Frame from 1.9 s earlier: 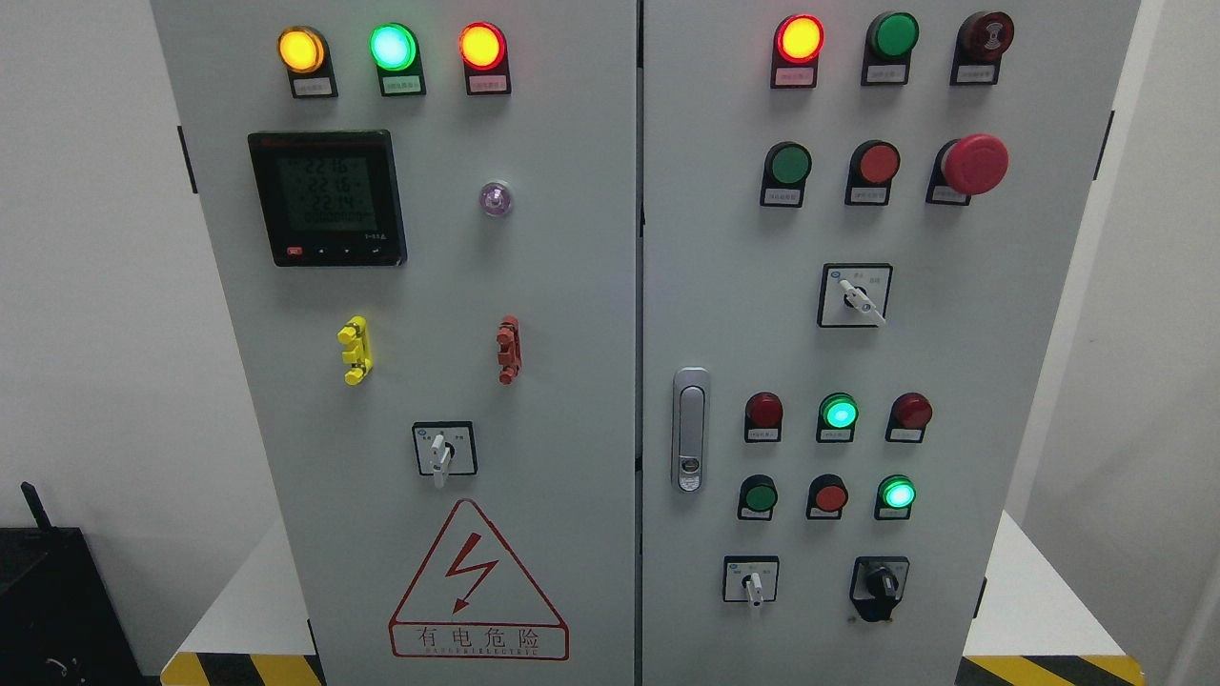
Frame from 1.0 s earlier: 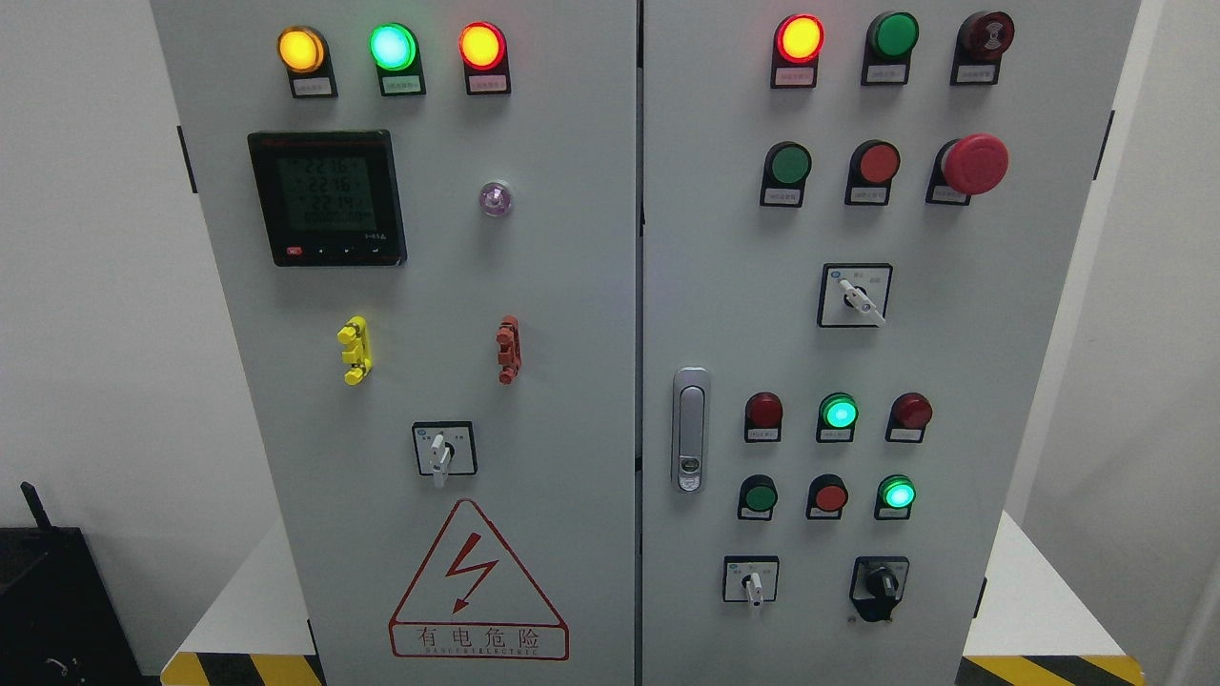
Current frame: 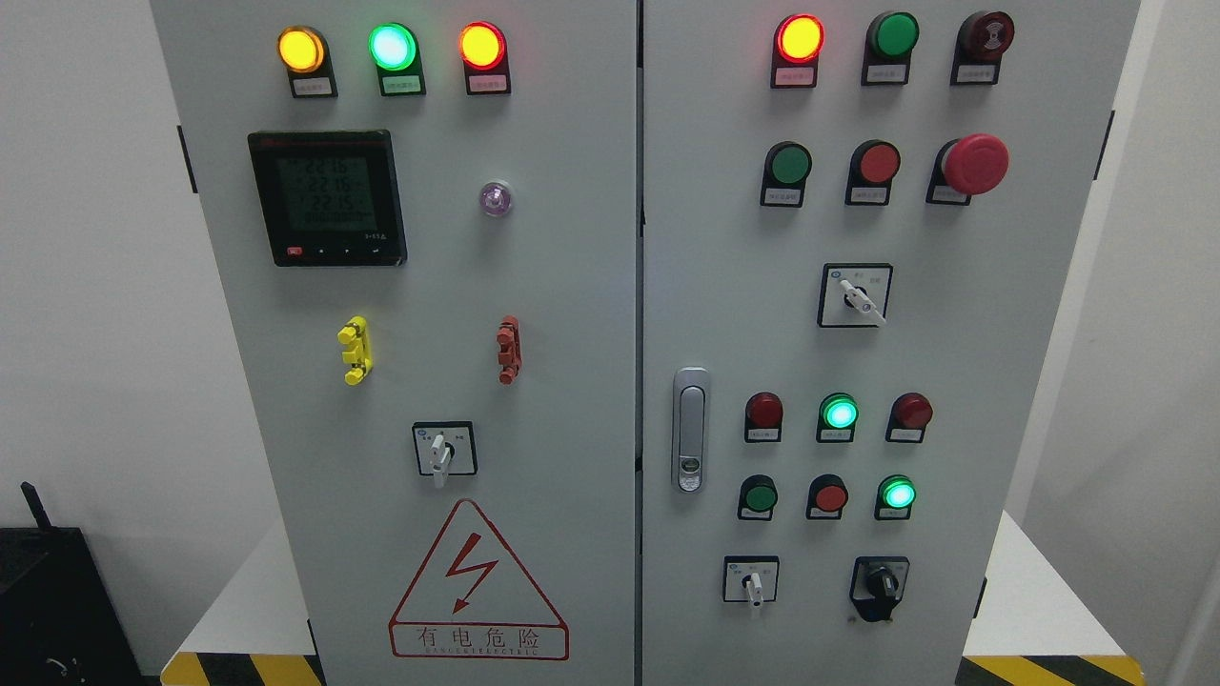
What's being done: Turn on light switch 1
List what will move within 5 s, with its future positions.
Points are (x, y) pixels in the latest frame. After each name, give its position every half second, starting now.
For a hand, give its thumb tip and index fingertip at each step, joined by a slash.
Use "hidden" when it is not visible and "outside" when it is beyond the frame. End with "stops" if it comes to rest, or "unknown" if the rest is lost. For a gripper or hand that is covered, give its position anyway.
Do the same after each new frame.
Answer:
grey five-fingered robot hand: outside outside outside outside outside (428, 658)/(410, 634) (441, 623)/(420, 602) (455, 587)/(430, 570) (463, 560)/(436, 547) (462, 545)/(435, 536) (462, 530)/(433, 526)

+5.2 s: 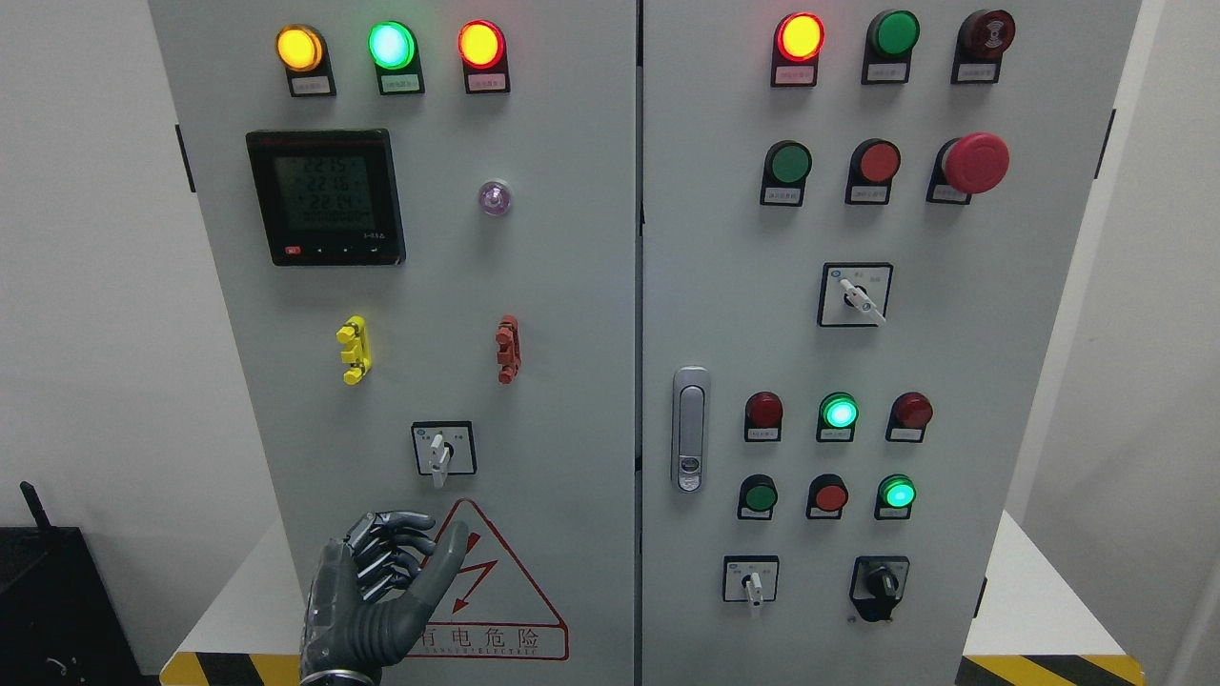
grey five-fingered robot hand: (461, 524)/(433, 522) (448, 515)/(419, 516) (434, 506)/(405, 508) (438, 491)/(411, 495) (451, 478)/(425, 483) (456, 470)/(430, 478) (454, 465)/(429, 476) stops

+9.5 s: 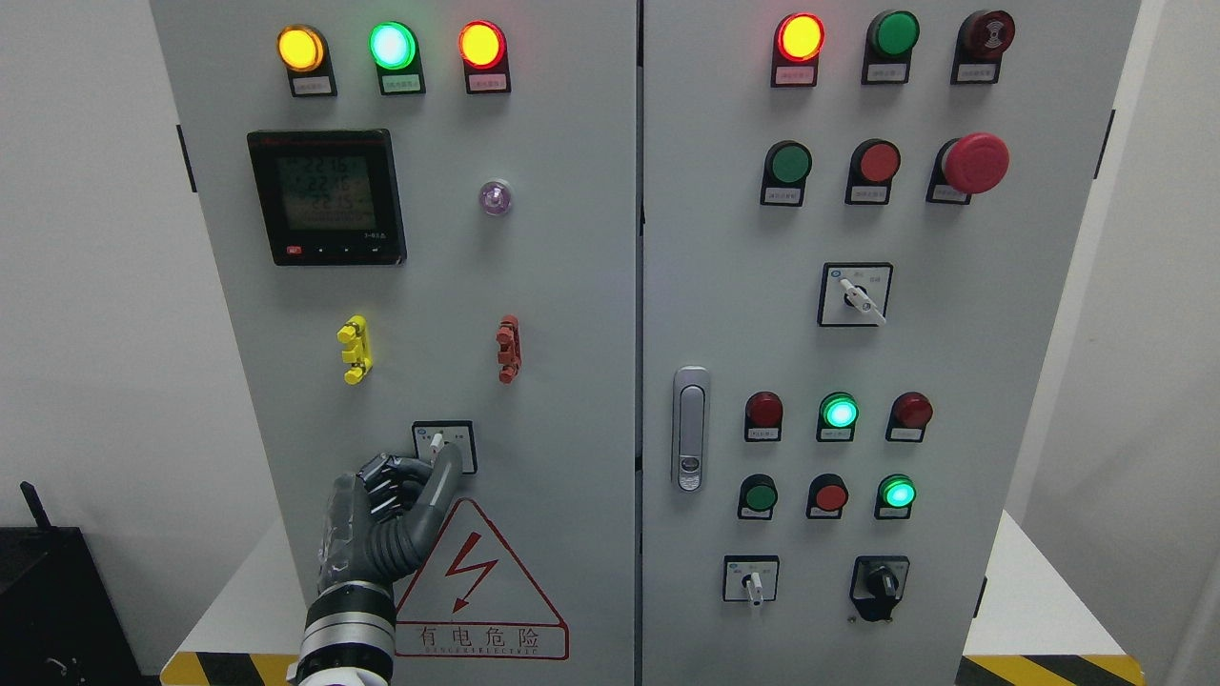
grey five-fingered robot hand: (452, 448)/(429, 469) (450, 446)/(429, 468) (447, 444)/(428, 466) (445, 443)/(426, 464) (444, 442)/(425, 461) (441, 442)/(423, 461) (436, 440)/(423, 461) (444, 440)/(425, 463) (449, 442)/(427, 465) (448, 451)/(424, 476) (440, 474)/(416, 497)

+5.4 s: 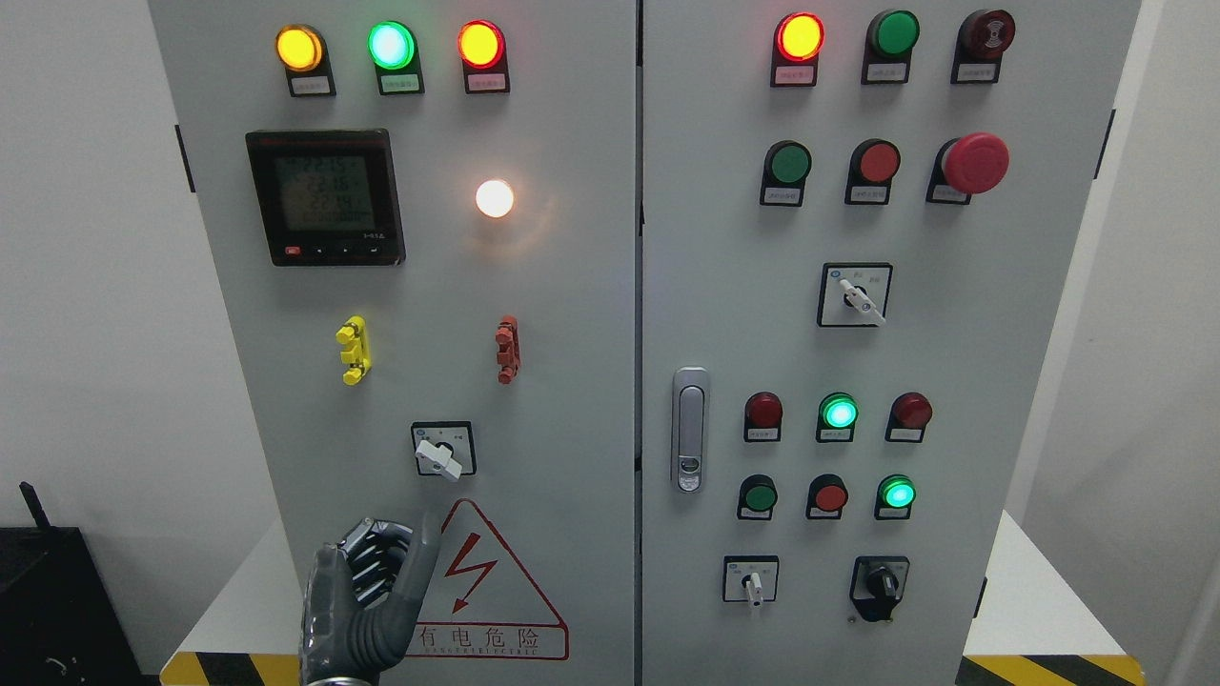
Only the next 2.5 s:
robot's left hand: (427, 555) outside outside outside outside outside

